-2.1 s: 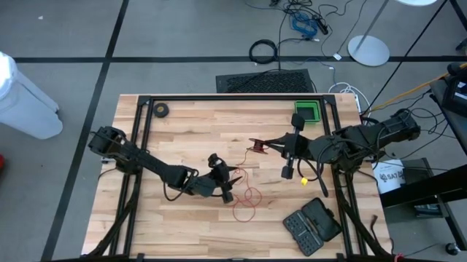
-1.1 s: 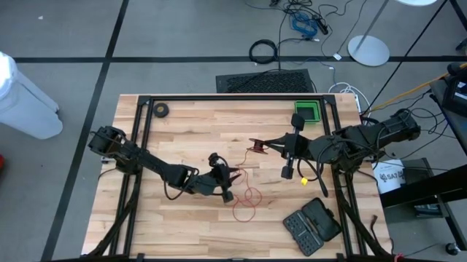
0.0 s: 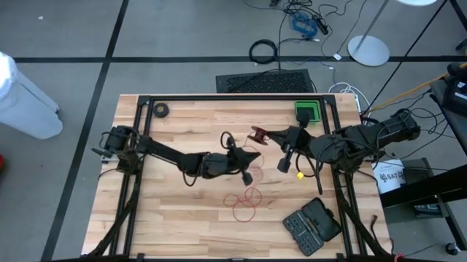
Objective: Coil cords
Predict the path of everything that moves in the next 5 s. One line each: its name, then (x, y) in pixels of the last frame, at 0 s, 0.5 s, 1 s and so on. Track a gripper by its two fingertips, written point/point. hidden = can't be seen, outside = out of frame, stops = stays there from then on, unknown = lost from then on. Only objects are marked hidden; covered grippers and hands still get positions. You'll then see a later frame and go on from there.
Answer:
dark red wire spool: (259, 136) (260, 133) (260, 131) (260, 129) (260, 130) (260, 130) (260, 130) (259, 129) (254, 126) (247, 121) (248, 125)
robot's left gripper: (260, 153)/(260, 153) (260, 164)/(261, 165) (245, 164)/(248, 172) (236, 154)/(241, 162) (239, 144)/(244, 152) (242, 139)/(248, 147) (243, 142)/(247, 148) (247, 142)/(248, 142) (253, 133)/(254, 133) (256, 135)/(257, 135) (254, 140)/(255, 141)
robot's right gripper: (267, 133)/(267, 133) (268, 127)/(268, 127) (269, 127)/(269, 127) (268, 127)/(268, 127) (268, 127)/(268, 127) (268, 127)/(268, 127) (268, 127)/(268, 127) (268, 127)/(268, 127) (263, 124)/(263, 124) (253, 118)/(253, 118) (254, 121)/(254, 121)

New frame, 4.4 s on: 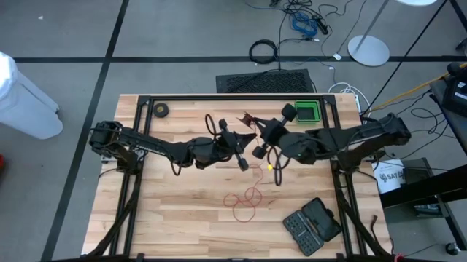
dark red wire spool: (247, 120) (247, 123) (252, 132) (254, 142) (256, 150) (254, 149) (254, 144) (255, 137) stops
robot's left gripper: (256, 134)/(256, 134) (255, 139)/(255, 140) (249, 140)/(250, 140) (245, 142)/(245, 143) (246, 151)/(246, 151) (247, 153)/(247, 153) (245, 149)/(248, 156) (230, 146)/(234, 152) (238, 152)/(242, 158) (244, 153)/(248, 159) (243, 148)/(249, 156)
robot's right gripper: (254, 119)/(254, 119) (254, 121)/(254, 121) (256, 127)/(256, 127) (261, 140)/(261, 140) (261, 149)/(261, 149) (258, 145)/(258, 145) (258, 144)/(258, 144) (260, 133)/(260, 133) stops

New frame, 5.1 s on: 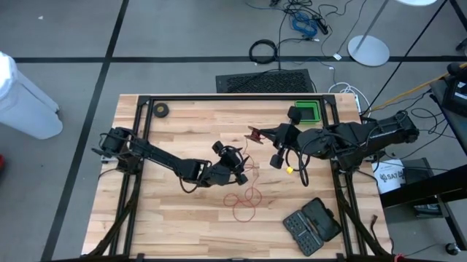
dark red wire spool: (255, 135) (255, 135) (255, 135) (250, 127) (242, 124) (239, 126) (239, 131) (243, 128) (244, 130) (245, 133) (248, 143)
robot's left gripper: (243, 148)/(249, 156) (244, 150)/(248, 155) (246, 152)/(246, 152) (253, 146)/(253, 146) (260, 149)/(260, 149) (259, 145)/(259, 145) (260, 143)/(260, 143) (263, 144)/(263, 144) (264, 153)/(264, 153) (252, 148)/(252, 149) (239, 146)/(239, 146)
robot's right gripper: (260, 131)/(260, 131) (260, 131)/(260, 131) (260, 131)/(260, 131) (256, 124)/(256, 124) (247, 121)/(247, 121) (244, 124)/(244, 124) (244, 129)/(244, 129) (248, 125)/(248, 125) (249, 126)/(249, 126) (248, 129)/(248, 129) (254, 137)/(254, 137)

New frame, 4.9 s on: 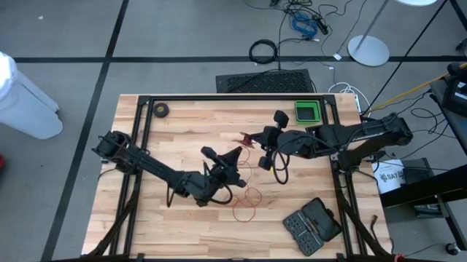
dark red wire spool: (247, 140) (251, 152) (254, 161) (254, 161) (254, 156) (255, 152) stops
robot's left gripper: (241, 147)/(241, 147) (239, 147)/(239, 147) (237, 158)/(237, 158) (235, 166)/(239, 171) (239, 173)/(244, 180) (237, 166)/(241, 172) (236, 165)/(241, 172) (240, 168)/(244, 174) stops
robot's right gripper: (251, 136)/(251, 136) (257, 147)/(257, 147) (260, 158)/(260, 158) (259, 157)/(259, 157) (259, 150)/(259, 150) (260, 149)/(260, 149) (261, 144)/(261, 144) stops

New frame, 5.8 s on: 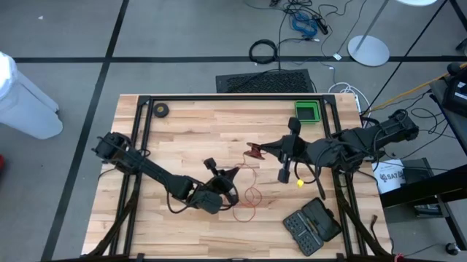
dark red wire spool: (255, 151) (247, 140) (242, 128) (238, 132) (238, 136) (244, 143) (249, 149) (250, 151) (250, 154) (250, 156) (252, 164)
robot's left gripper: (239, 167)/(239, 167) (246, 149)/(246, 149) (252, 147)/(252, 147) (248, 145)/(248, 145) (241, 144)/(241, 144) (225, 137)/(225, 137) (224, 141)/(224, 141) (234, 156)/(236, 159) (235, 160)/(238, 166) (239, 159)/(242, 165) (247, 166)/(249, 173)
robot's right gripper: (261, 146)/(261, 146) (254, 136)/(254, 136) (247, 126)/(247, 126) (243, 129)/(243, 129) (243, 131)/(243, 131) (247, 140)/(247, 140) (255, 147)/(255, 147) (255, 147)/(255, 147) (255, 147)/(255, 147) (254, 153)/(254, 153) (255, 159)/(255, 159)

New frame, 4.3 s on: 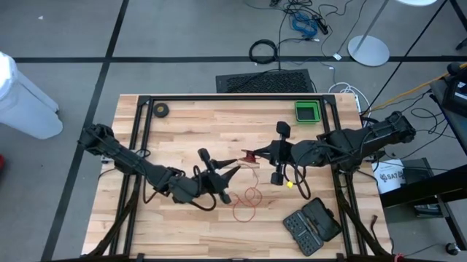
dark red wire spool: (250, 156) (251, 161) (253, 164) (254, 165) (256, 165) (256, 164) (255, 164) (255, 163) (252, 164) (245, 168) (244, 170)
robot's left gripper: (237, 159)/(240, 166) (245, 161)/(247, 168) (247, 168)/(248, 174) (248, 171)/(248, 172) (249, 170)/(249, 176) (248, 169)/(249, 177) (251, 167)/(251, 175) (250, 167)/(250, 167) (248, 166)/(248, 166) (240, 172)/(240, 172) (238, 173)/(238, 173)
robot's right gripper: (254, 152)/(254, 152) (254, 158)/(254, 158) (256, 159)/(256, 159) (256, 159)/(256, 159) (256, 158)/(256, 158) (256, 158)/(256, 158) (256, 159)/(256, 159) (256, 158)/(256, 158) (258, 166)/(258, 160) (264, 169)/(264, 161) (257, 165)/(257, 157)

